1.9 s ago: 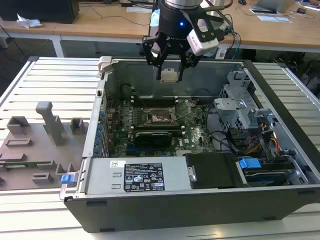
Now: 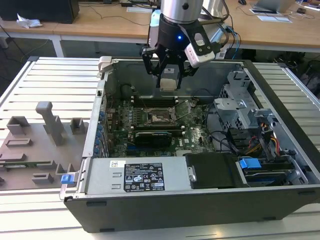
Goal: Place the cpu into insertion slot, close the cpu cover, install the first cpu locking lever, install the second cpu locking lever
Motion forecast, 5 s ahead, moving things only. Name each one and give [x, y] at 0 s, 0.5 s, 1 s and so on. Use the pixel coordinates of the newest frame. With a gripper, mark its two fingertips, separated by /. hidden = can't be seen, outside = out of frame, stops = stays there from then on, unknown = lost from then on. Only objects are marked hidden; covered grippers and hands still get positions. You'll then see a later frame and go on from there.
silver square CPU: [169, 85] [168, 86] [168, 88] [168, 89] [168, 90] [167, 91] [167, 91] [167, 93] [167, 94] stops
gripper: [176, 88]/[160, 87] [176, 89]/[159, 88] [176, 90]/[159, 90] [176, 92]/[159, 91] [176, 93]/[159, 92] [176, 94]/[159, 93] [175, 94]/[159, 94] [175, 95]/[159, 95] [175, 96]/[159, 96] stops

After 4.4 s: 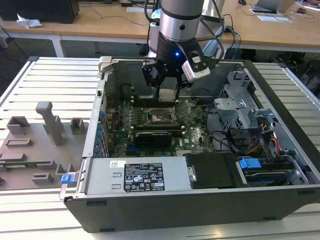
silver square CPU: [167, 95] [167, 96] [166, 97] [166, 98] [166, 100] [166, 101] [165, 102] [165, 104] [164, 105] stops
gripper: [175, 97]/[159, 97] [175, 98]/[159, 98] [174, 99]/[158, 99] [174, 101]/[158, 101] [174, 104]/[158, 103] [173, 104]/[158, 103] [172, 105]/[157, 104] [172, 107]/[157, 107] stops

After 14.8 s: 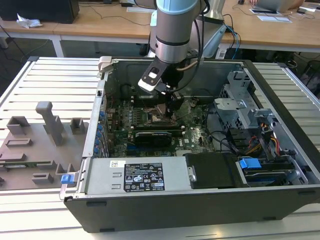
silver square CPU: [164, 108] [164, 108] [164, 108] [164, 109] [164, 110] [163, 111] [163, 111] [162, 112] [161, 113] stops
gripper: [168, 115]/[162, 106] [168, 116]/[162, 106] [167, 116]/[163, 106] [167, 116]/[164, 106] [166, 117]/[164, 107] [166, 117]/[165, 107] [165, 118]/[164, 107] [164, 118]/[163, 108] [162, 119]/[161, 109] [161, 121]/[160, 111] [161, 122]/[160, 112]

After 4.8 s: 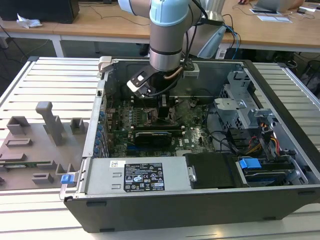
gripper: [161, 122]/[160, 112] [161, 122]/[160, 112] [161, 123]/[160, 112] [161, 123]/[160, 112] [161, 123]/[160, 111] [161, 120]/[160, 108] [161, 113]/[161, 107] [162, 103]/[162, 103] [162, 97]/[162, 97] [163, 94]/[163, 94] [163, 94]/[163, 94]

